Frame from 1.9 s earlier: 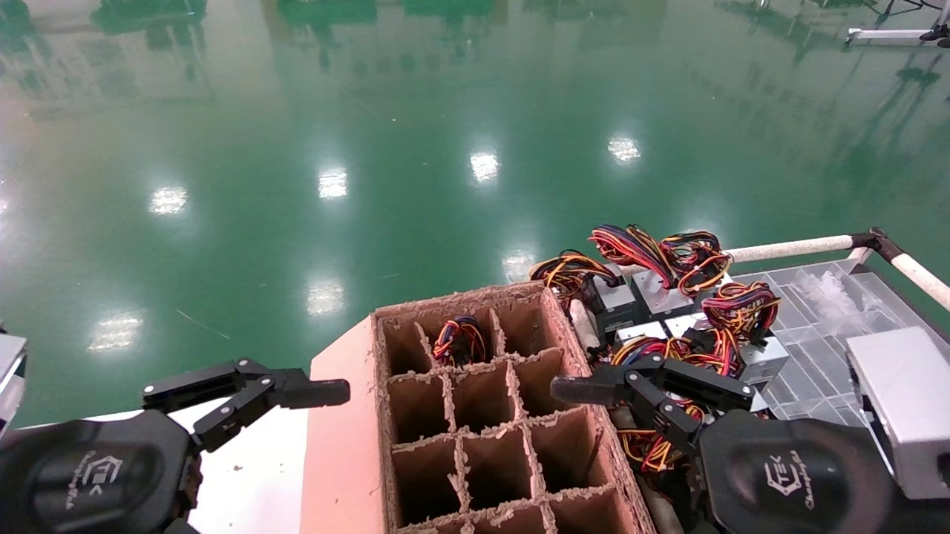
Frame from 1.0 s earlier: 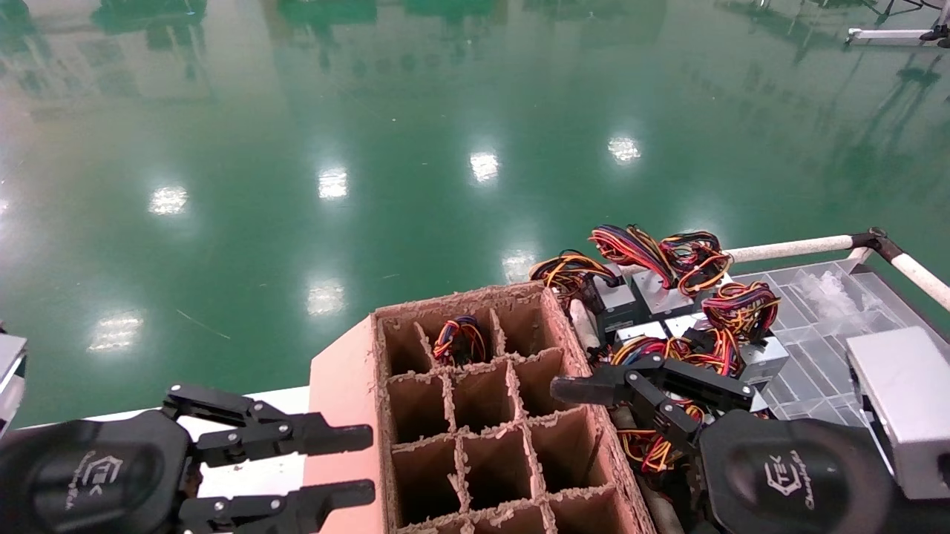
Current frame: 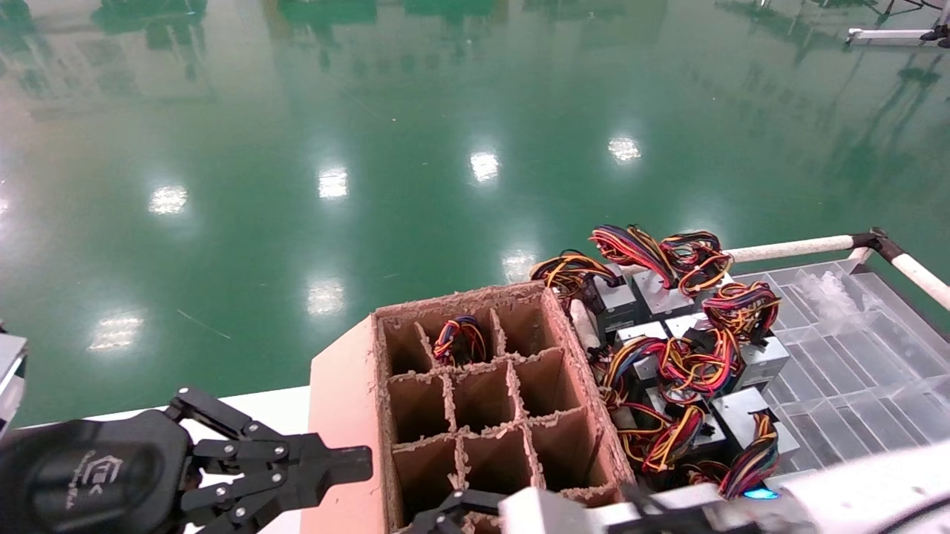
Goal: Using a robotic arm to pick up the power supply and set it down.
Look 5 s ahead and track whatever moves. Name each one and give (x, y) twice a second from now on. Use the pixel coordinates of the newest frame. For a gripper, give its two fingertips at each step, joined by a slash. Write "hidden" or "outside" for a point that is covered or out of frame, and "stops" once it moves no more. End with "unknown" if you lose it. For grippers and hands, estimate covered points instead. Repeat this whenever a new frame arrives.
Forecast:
grey power supply with black cables: hidden hidden hidden hidden hidden hidden hidden (349, 531) (388, 522) (419, 482) (502, 374)
robot's left gripper: (369, 464)/(369, 456) (369, 467)/(369, 453) (366, 492)/(366, 432) (351, 533)/(353, 403) outside/(342, 389) stops
robot's right gripper: outside outside outside outside outside outside outside outside (418, 466)/(417, 460) (450, 369)/(450, 363) (517, 261)/(518, 256)

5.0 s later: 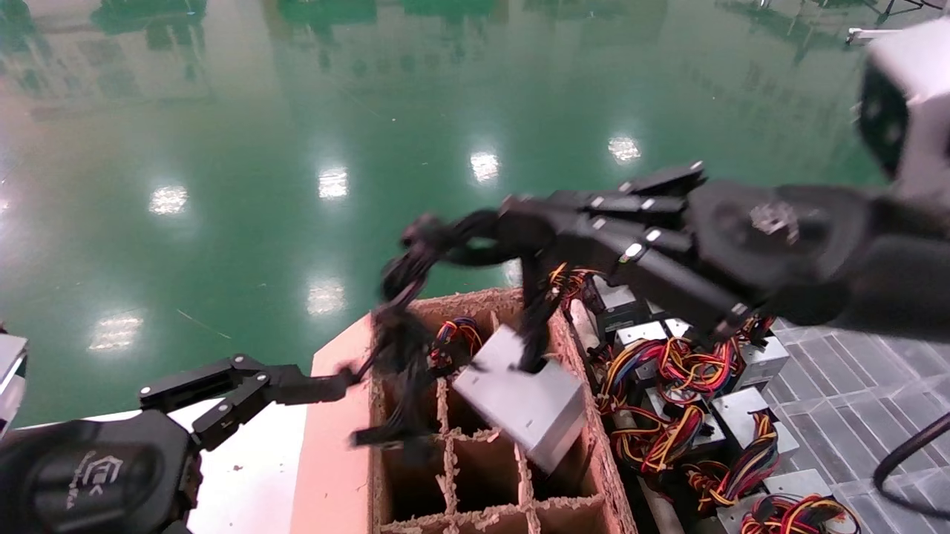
grey power supply with black cables: (502, 374) (568, 359) (700, 304) (819, 304) (855, 334) (839, 359) (824, 384) (833, 403) (824, 411) (815, 403) (815, 403)
robot's right gripper: (517, 261)/(518, 256) (626, 187)/(627, 183) (779, 123)/(780, 119) (944, 131)/(947, 127) outside (904, 277)/(906, 274) (874, 291)/(877, 289) (936, 328)/(939, 326) (921, 345)/(923, 343) (902, 341)/(907, 338) (854, 328)/(868, 314)

